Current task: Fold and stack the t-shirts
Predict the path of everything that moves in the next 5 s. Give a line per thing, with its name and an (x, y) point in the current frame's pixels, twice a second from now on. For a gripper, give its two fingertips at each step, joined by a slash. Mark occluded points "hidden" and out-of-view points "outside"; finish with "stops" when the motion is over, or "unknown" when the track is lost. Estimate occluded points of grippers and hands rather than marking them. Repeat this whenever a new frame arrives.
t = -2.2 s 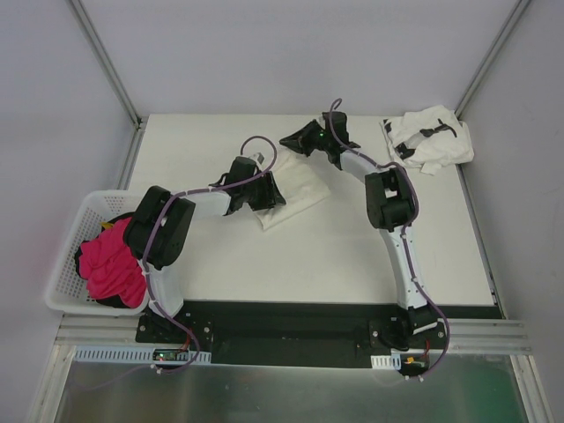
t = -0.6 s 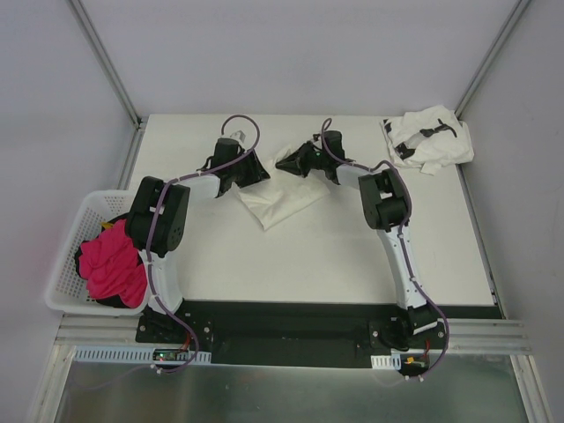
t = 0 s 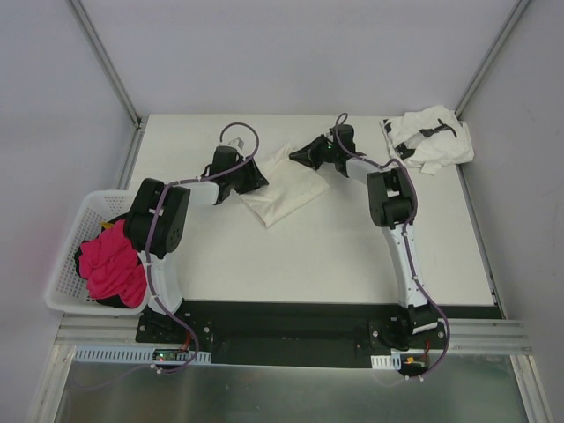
robot's left gripper: (258, 185)/(268, 182) (257, 185)/(266, 182) (253, 168)/(262, 164) (253, 171)/(262, 168) (252, 174)/(261, 170) (254, 165)/(263, 161) (242, 202)/(251, 195) (245, 212)/(254, 205) (247, 214)/(257, 207) (250, 210)/(259, 204) (246, 205)/(257, 200)
robot's right gripper: (291, 156)/(292, 157) (296, 150)/(297, 152) (267, 162)/(268, 164) (273, 163)/(274, 165) (297, 152)/(298, 156) (344, 148)/(347, 155) (340, 155)/(342, 163) (343, 164)/(344, 173) (336, 181)/(338, 189) (323, 182)/(325, 190) (321, 180)/(324, 189)

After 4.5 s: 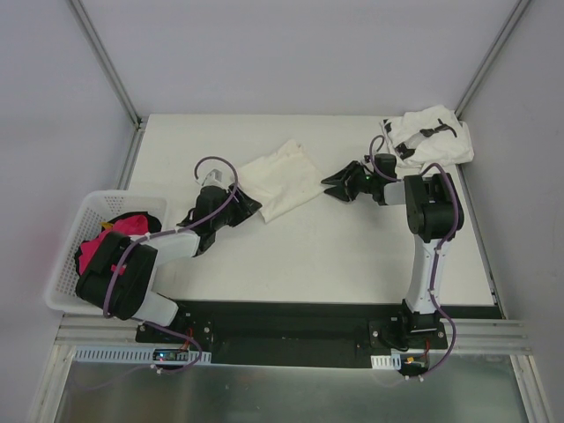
plain cream folded t-shirt: (283, 181) (281, 181) (280, 179) (270, 180) (285, 178) (308, 174) stops
robot's left gripper: (249, 210)/(259, 204) (246, 205)/(256, 200) (243, 207)/(254, 202) (242, 208)/(253, 203) (242, 208)/(253, 203) (249, 169)/(259, 163) (258, 157)/(269, 153) (276, 153)/(285, 149) (279, 144)/(287, 142) stops
robot's right gripper: (323, 182)/(325, 190) (321, 180)/(324, 188) (323, 183)/(323, 185) (305, 189)/(305, 189) (330, 182)/(330, 182) (351, 177)/(352, 178) (373, 179)/(376, 187) (413, 175)/(418, 192) (436, 167)/(439, 185) (433, 154)/(436, 172) (424, 141)/(428, 160)

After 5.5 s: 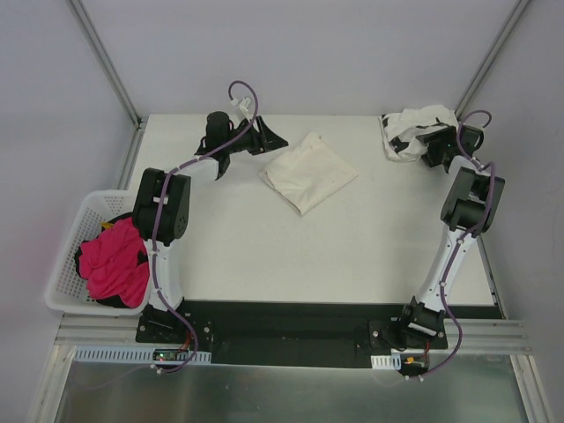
plain cream folded t-shirt: (308, 174) (308, 174) (303, 176) (297, 182) stops
white t-shirt with black print: (420, 133) (411, 138) (379, 166) (377, 196) (376, 200) (379, 203) stops
robot's left gripper: (279, 143)/(287, 141) (276, 141)/(283, 139) (269, 137)/(275, 135) (269, 132)/(275, 130) (269, 132)/(275, 130) (270, 132)/(275, 130) (280, 134)/(285, 132) (263, 141)/(267, 140) (251, 170)/(259, 166) (248, 171)/(256, 167) (250, 177)/(257, 172)
robot's right gripper: (417, 138)/(421, 152) (413, 151)/(414, 153) (381, 187)/(382, 189) (378, 216)/(379, 219) (375, 214)/(379, 222) (375, 212)/(384, 225) (348, 202)/(358, 214) (293, 206)/(306, 215) (336, 155)/(347, 165) (335, 168)/(346, 179) (330, 165)/(341, 175)

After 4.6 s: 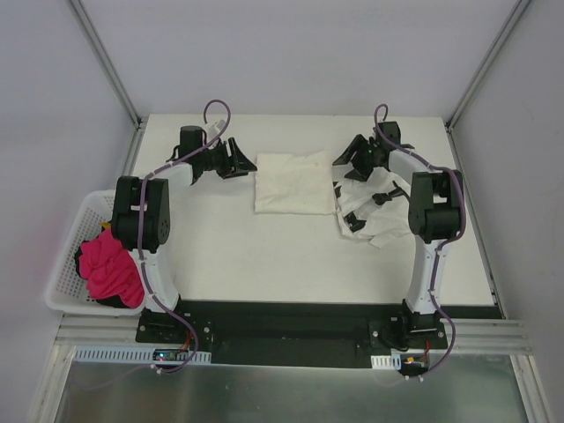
plain cream folded t-shirt: (294, 183) (292, 185) (289, 187) (284, 189) stops
robot's left gripper: (249, 171)/(257, 167) (250, 177)/(258, 172) (252, 180)/(259, 175) (252, 191)/(259, 185) (251, 193)/(258, 187) (234, 182)/(245, 178) (234, 190)/(245, 186) (239, 191)/(249, 187) (248, 191)/(257, 187) (253, 191)/(262, 187) (259, 191)/(267, 187)
robot's right gripper: (335, 165)/(346, 176) (327, 166)/(338, 176) (314, 176)/(326, 186) (309, 179)/(320, 188) (309, 179)/(319, 189) (309, 182)/(319, 192) (310, 194)/(322, 204) (307, 195)/(319, 205) (302, 194)/(314, 204) (300, 193)/(311, 203) (301, 194)/(308, 201)

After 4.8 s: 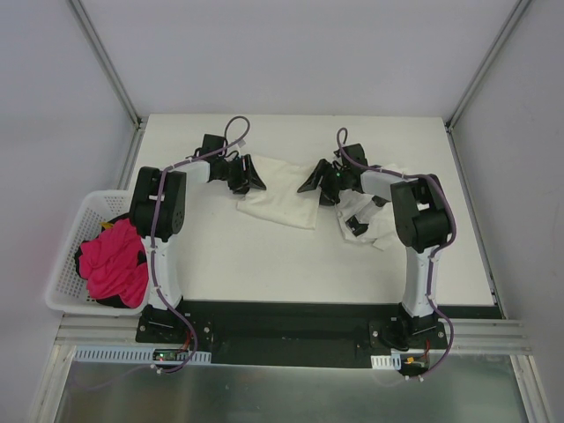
plain cream folded t-shirt: (281, 191) (282, 190) (285, 191) (293, 191) (298, 187) (318, 177) (352, 164) (369, 176) (372, 189) (370, 194) (367, 199)
robot's left gripper: (258, 191)/(266, 187) (261, 190)/(267, 187) (266, 189)/(267, 189) (283, 193)/(284, 192) (282, 179)/(283, 179) (302, 175)/(304, 175) (334, 148)/(335, 148) (352, 161)/(353, 161) (360, 177)/(362, 176) (359, 183)/(361, 182) (350, 186)/(351, 186)
robot's right gripper: (299, 192)/(310, 202) (305, 199)/(306, 200) (305, 199)/(305, 200) (306, 199)/(306, 199) (311, 190)/(312, 190) (326, 189)/(326, 190) (366, 174)/(367, 174) (386, 179)/(386, 180) (389, 192)/(390, 193) (389, 203)/(389, 204) (383, 207)/(383, 207)

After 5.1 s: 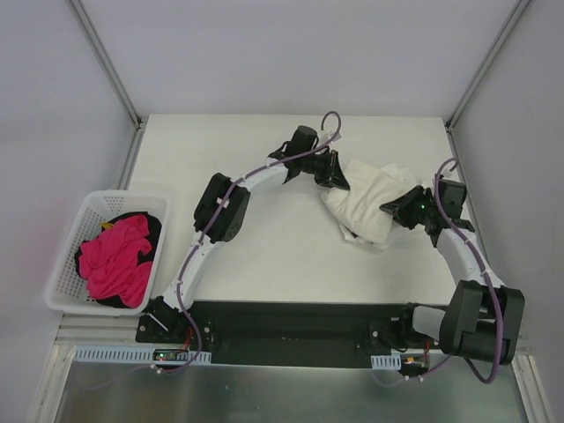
plain cream folded t-shirt: (367, 201) (365, 203) (363, 204) (362, 205) (360, 206) (355, 206) (354, 205) (354, 205) (340, 207) (320, 210) (283, 223)
white t-shirt with black print: (382, 207) (382, 207) (383, 207) (384, 207) (384, 207) (384, 207) (383, 207) (383, 207) (369, 207) (350, 207) (309, 211)
robot's left gripper: (349, 187)/(350, 187) (347, 191)/(348, 190) (341, 195)/(342, 195) (338, 195)/(339, 194) (335, 192)/(336, 192) (330, 188)/(332, 188) (320, 185)/(332, 179) (319, 180)/(332, 175) (301, 151)/(314, 147) (287, 143)/(300, 138) (287, 144)/(300, 139)
robot's right gripper: (382, 206)/(384, 209) (380, 204)/(388, 215) (405, 196)/(408, 200) (424, 191)/(424, 191) (423, 191)/(423, 191) (408, 187)/(408, 187) (409, 185)/(409, 185) (432, 185)/(432, 185) (416, 197)/(416, 197) (370, 197)/(370, 197) (318, 197)/(318, 197)

